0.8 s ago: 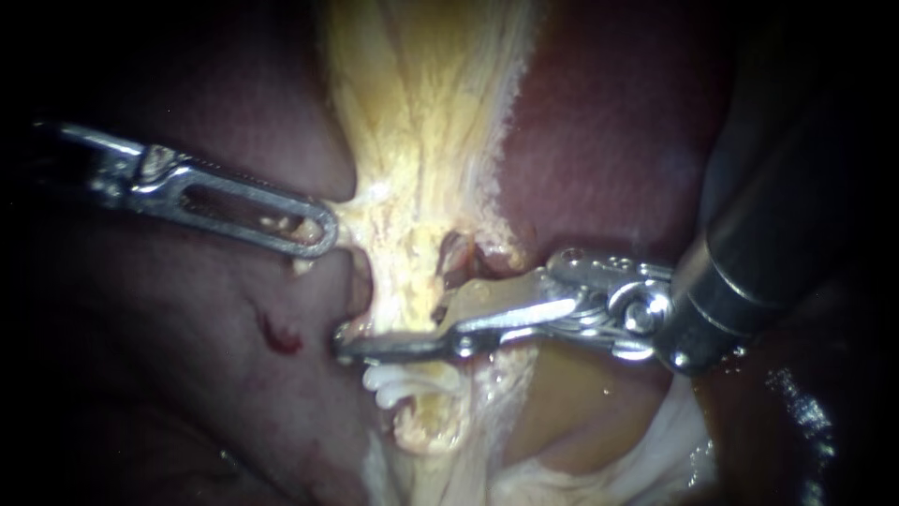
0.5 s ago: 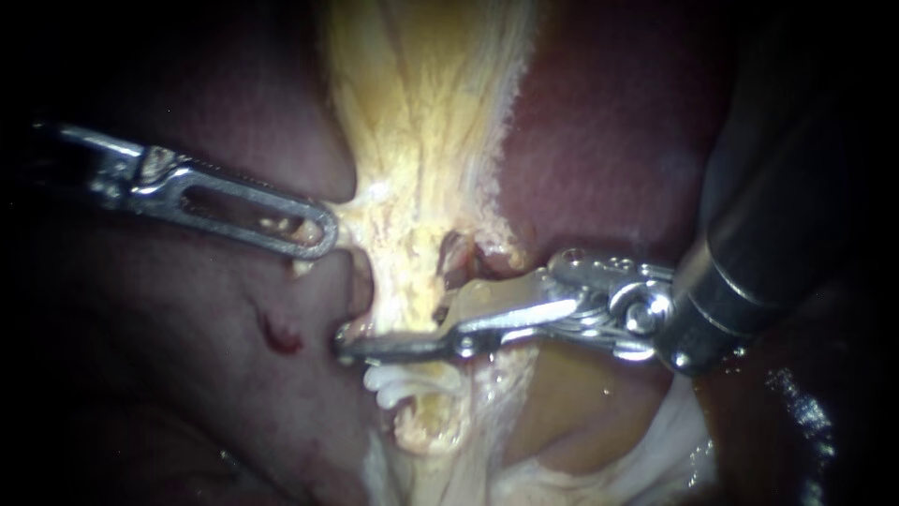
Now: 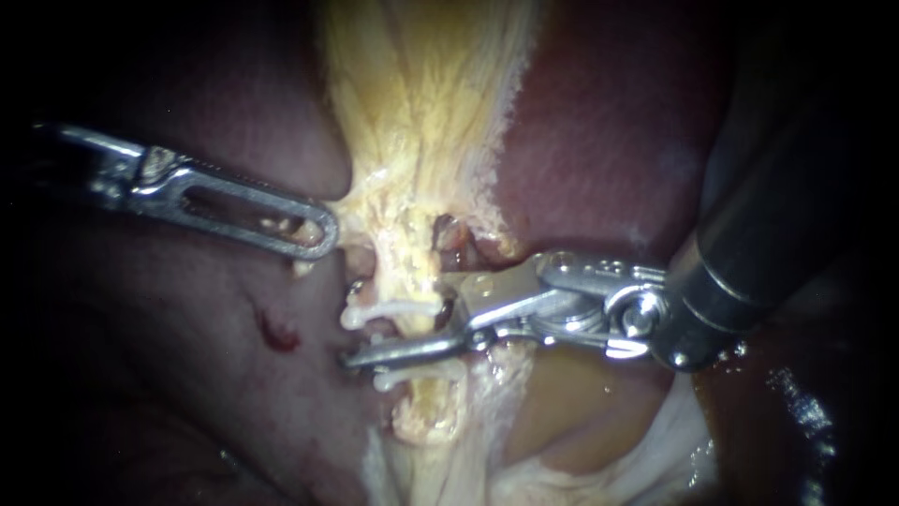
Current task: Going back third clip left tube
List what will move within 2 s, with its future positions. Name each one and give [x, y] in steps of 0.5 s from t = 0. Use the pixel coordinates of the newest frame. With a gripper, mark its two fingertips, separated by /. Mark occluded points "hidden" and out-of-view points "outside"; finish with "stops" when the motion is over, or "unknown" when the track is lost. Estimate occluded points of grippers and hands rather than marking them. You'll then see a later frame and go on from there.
white surgical clip: [392, 311] [406, 299] [397, 303] [396, 308] [423, 301]
left gripper: [337, 231]/[333, 242] [337, 233]/[333, 245] [336, 233]/[332, 245] [346, 239]/[341, 250] [416, 233]/[410, 246]
right gripper: [346, 363]/[358, 290] [374, 349]/[385, 267] [473, 339]/[475, 254] [553, 333]/[548, 245] [558, 333]/[552, 245]

